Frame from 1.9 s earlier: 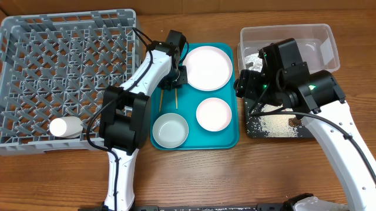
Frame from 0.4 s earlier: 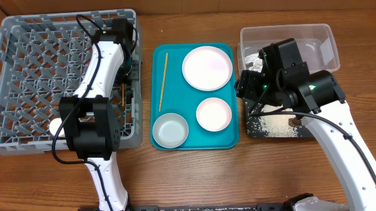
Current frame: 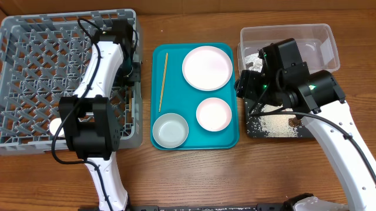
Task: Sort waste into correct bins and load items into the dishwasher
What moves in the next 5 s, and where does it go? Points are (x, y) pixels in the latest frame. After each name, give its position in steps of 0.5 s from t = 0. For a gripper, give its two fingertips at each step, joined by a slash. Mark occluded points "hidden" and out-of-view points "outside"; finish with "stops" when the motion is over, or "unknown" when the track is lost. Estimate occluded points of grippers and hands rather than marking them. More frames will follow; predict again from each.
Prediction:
wooden chopstick: (163, 82) (163, 82) (163, 82) (158, 79) (140, 68) (130, 70) (126, 78) hidden hidden hidden hidden
robot's left gripper: (125, 85)/(129, 85) (130, 63)/(141, 63) (158, 77)/(168, 78) (163, 86)/(164, 86) (148, 65)/(149, 65) (124, 74)/(126, 74) (122, 79)/(129, 79) (131, 72)/(144, 72) (175, 90)/(194, 93) (188, 104)/(201, 106) (194, 114)/(194, 114)
robot's right gripper: (236, 86)/(256, 91) (236, 85)/(255, 90) (236, 85)/(255, 90) (236, 85)/(255, 90) (236, 86)/(255, 90) (236, 86)/(255, 90) (236, 86)/(256, 91) (232, 86)/(260, 93) (269, 78)/(297, 95) stops

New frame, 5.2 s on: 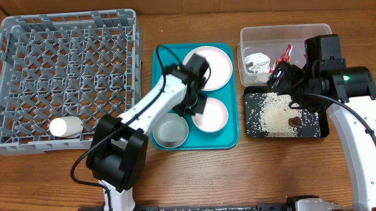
pink bowl: (210, 115) hidden (73, 69) (82, 70) (81, 72) (83, 77) (93, 80) (103, 83) (109, 85) stops
robot's left gripper: (193, 111)/(193, 111) (92, 90)/(92, 89) (66, 75)/(66, 75) (73, 73)/(73, 73) (72, 75)/(72, 75) (75, 76)/(75, 76) (90, 72)/(94, 73) (96, 78)/(109, 81) (108, 66)/(139, 65) (136, 107)/(160, 107) (149, 128)/(162, 128)

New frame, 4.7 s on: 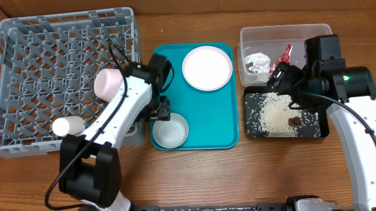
pale grey bowl: (170, 130) (175, 130) (159, 101) (109, 73) (48, 71) (45, 81) (51, 79) (60, 77) (68, 83) (76, 88) (77, 88)
robot's left gripper: (140, 120)/(161, 119) (157, 134)/(161, 134) (160, 125)/(160, 125) (77, 70)/(77, 70) (34, 80)/(34, 80) (36, 87)/(36, 87) (39, 81)/(39, 82) (52, 74)/(56, 75) (60, 80)/(70, 83) (75, 74)/(93, 75) (160, 64)/(180, 64)

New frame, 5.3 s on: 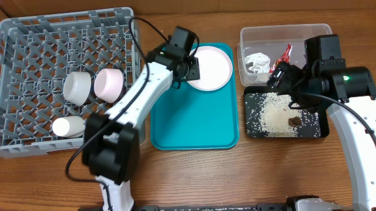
pink plate: (207, 68) (206, 71) (179, 77) (96, 42) (22, 57) (24, 71) (26, 79) (26, 82) (30, 85) (48, 88) (55, 91)
robot's left gripper: (178, 74)/(194, 72) (185, 89)/(191, 87) (155, 77)/(155, 77) (54, 54)/(54, 54) outside (14, 69)/(14, 69) (9, 74)/(9, 74) (5, 77)/(5, 77) (15, 83)/(15, 83) (44, 68)/(48, 69) (48, 60)/(78, 68)

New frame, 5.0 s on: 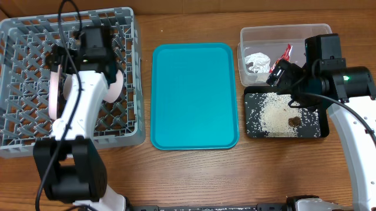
robot's left gripper: (48, 60)/(78, 68) (64, 75)/(108, 73) (83, 113)/(125, 111) (88, 119)/(129, 117) (88, 119)/(129, 117) (88, 119)/(129, 117) (88, 119)/(129, 117) (88, 119)/(129, 117) (73, 102)/(115, 96) (79, 117)/(117, 113) (96, 122)/(129, 119)
robot's right gripper: (270, 78)/(298, 95) (272, 75)/(303, 89) (295, 97)/(329, 106) (294, 108)/(328, 118) (295, 96)/(330, 99) (288, 114)/(318, 117) (284, 114)/(314, 116) (281, 117)/(310, 119) stops

